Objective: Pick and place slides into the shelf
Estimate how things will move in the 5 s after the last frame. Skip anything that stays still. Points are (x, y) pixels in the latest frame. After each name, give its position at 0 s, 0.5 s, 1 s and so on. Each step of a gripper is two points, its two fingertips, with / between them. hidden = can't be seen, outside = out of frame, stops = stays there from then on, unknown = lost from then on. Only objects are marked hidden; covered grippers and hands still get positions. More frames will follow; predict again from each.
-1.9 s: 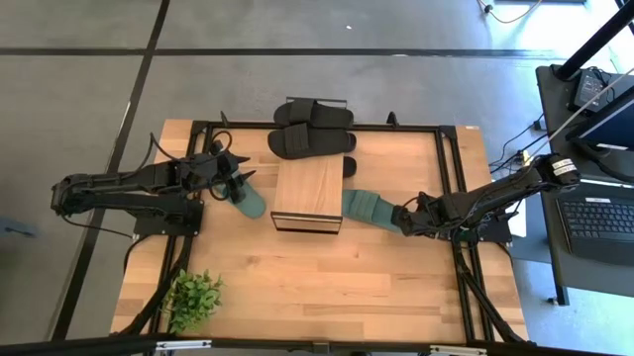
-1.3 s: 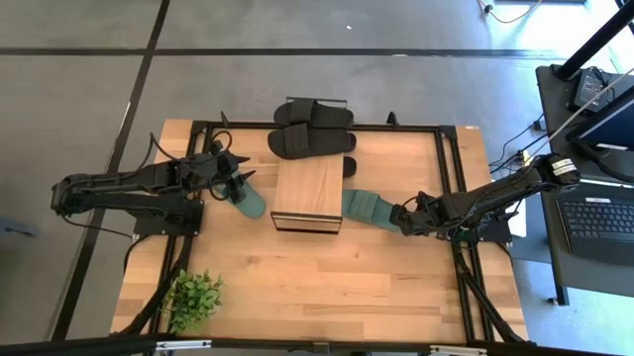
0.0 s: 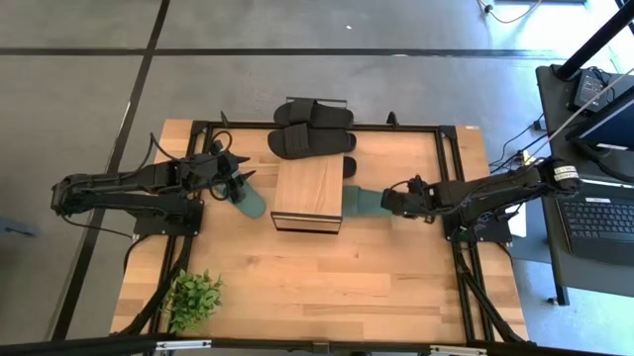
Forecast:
green slide sandal: (353, 203) (342, 196) (334, 194) (326, 193) (325, 193) stops
robot's right gripper: (394, 208)/(397, 208) (385, 198)/(387, 199) (370, 197)/(371, 198) (363, 195)/(364, 196) (362, 195)/(363, 196) (361, 195)/(362, 195) (361, 194)/(362, 195) (362, 194)/(364, 195) (358, 192)/(362, 194) (356, 192)/(362, 194) (360, 188)/(368, 191)

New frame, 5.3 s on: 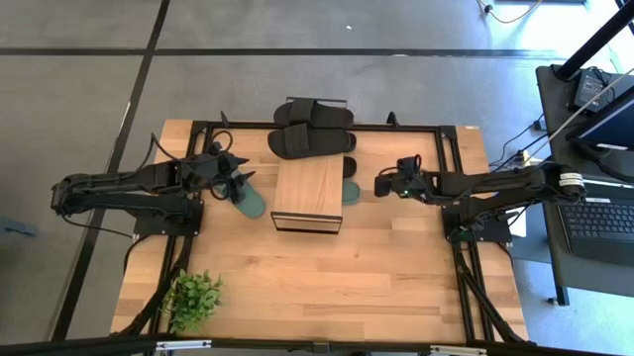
robot's left gripper: (248, 161)/(254, 172) (250, 175)/(256, 185) (250, 176)/(256, 184) (250, 177)/(256, 185) (253, 183)/(257, 191) (243, 179)/(248, 185) (241, 184)/(246, 189) (240, 182)/(246, 190) (232, 175)/(241, 184) (223, 178)/(232, 185) (217, 180)/(226, 187)
robot's right gripper: (379, 177)/(389, 175) (376, 182)/(386, 177) (367, 186)/(375, 179) (363, 179)/(371, 170) (363, 178)/(371, 169) (363, 177)/(370, 169) (362, 175)/(370, 166) (363, 172)/(371, 164) stops

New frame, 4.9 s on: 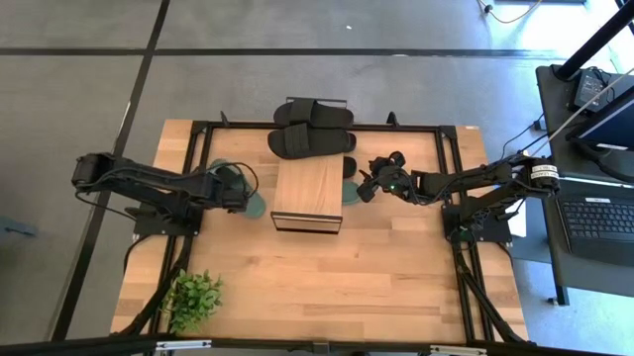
green slide sandal: (238, 189) (238, 189) (238, 189) (238, 188) (241, 185) (247, 177) (253, 168) (275, 165) (282, 166) (300, 161) (324, 158)
robot's left gripper: (217, 180)/(226, 187) (217, 180)/(226, 187) (219, 181)/(226, 187) (222, 183)/(223, 183) (225, 177)/(225, 178) (219, 163)/(219, 163) (240, 151)/(240, 151) (265, 154)/(265, 154) (272, 154)/(272, 154) (290, 147)/(291, 148) (315, 146)/(315, 146)
robot's right gripper: (360, 170)/(369, 162) (360, 170)/(369, 162) (360, 170)/(369, 162) (360, 170)/(369, 162) (360, 170)/(369, 162) (360, 170)/(369, 162) (360, 170)/(369, 162) (343, 175)/(349, 166) (346, 173)/(349, 164) (343, 178)/(345, 169) (340, 188)/(342, 176)

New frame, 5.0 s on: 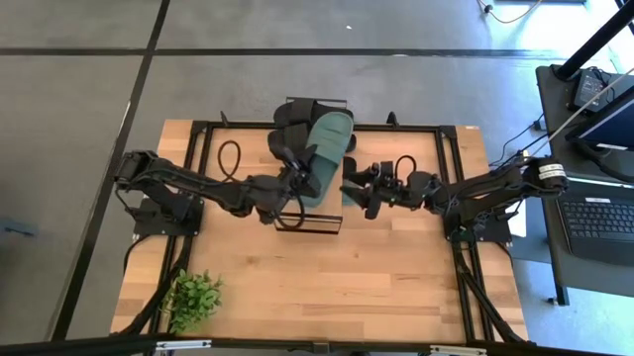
green slide sandal: (324, 158) (326, 150) (327, 143) (326, 143) (325, 143) (329, 142) (338, 140) (346, 137) (361, 153) (380, 180) (384, 215)
robot's left gripper: (315, 146)/(315, 146) (317, 132)/(317, 132) (316, 130)/(316, 130) (315, 133)/(315, 133) (314, 134)/(316, 136) (312, 133)/(318, 141) (304, 146)/(312, 157) (288, 153)/(297, 164) (278, 171)/(281, 188) (261, 177)/(262, 192) (252, 177)/(254, 192)
robot's right gripper: (340, 188)/(342, 176) (330, 190)/(332, 178) (309, 194)/(313, 181) (310, 192)/(312, 185) (310, 191)/(312, 186) (310, 191)/(312, 186) (311, 190)/(312, 185) (329, 188)/(331, 183) (374, 186)/(376, 182) (396, 218)/(399, 214) (416, 248)/(418, 245)

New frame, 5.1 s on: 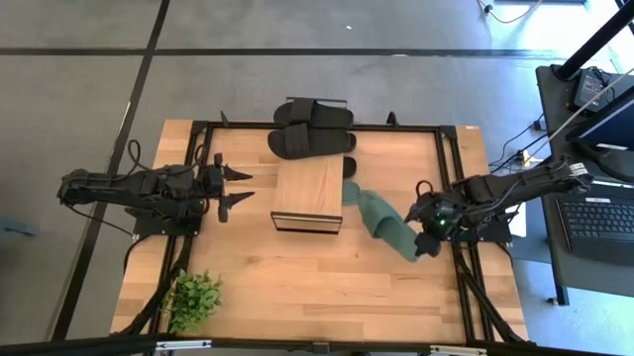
green slide sandal: (384, 222) (384, 246) (387, 245) (389, 244) stops
robot's right gripper: (417, 254)/(419, 250) (418, 272)/(420, 269) (423, 270)/(425, 267) (422, 270)/(425, 267) (422, 270)/(425, 267) (420, 269)/(426, 265) (420, 271)/(431, 269) (419, 238)/(434, 239) (423, 259)/(439, 260) (413, 260)/(429, 262) (413, 261)/(428, 263)

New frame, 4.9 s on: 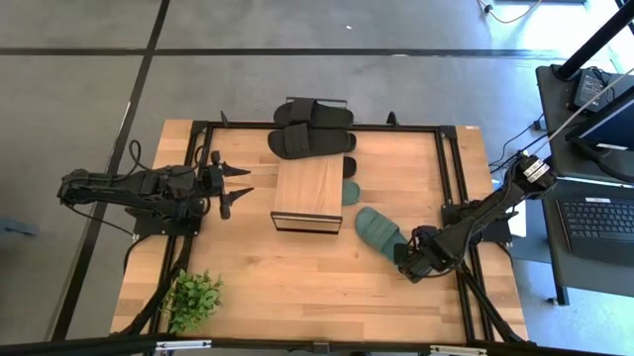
green slide sandal: (389, 240) (389, 242) (389, 244) (386, 242) (376, 228) (367, 221) (359, 217) (354, 215) stops
robot's left gripper: (250, 173)/(253, 187) (250, 173)/(253, 188) (250, 173)/(253, 188) (250, 173)/(253, 188) (250, 174)/(253, 188) (250, 174)/(253, 188) (250, 174)/(253, 188) (240, 166)/(247, 179) (256, 183)/(261, 196) (261, 181)/(266, 192) (267, 183)/(272, 194)
robot's right gripper: (412, 261)/(428, 262) (417, 262)/(424, 263) (422, 261)/(423, 261) (429, 251)/(429, 251) (423, 236)/(423, 236) (409, 226)/(409, 226) (399, 214)/(400, 214) (393, 212)/(393, 212) stops

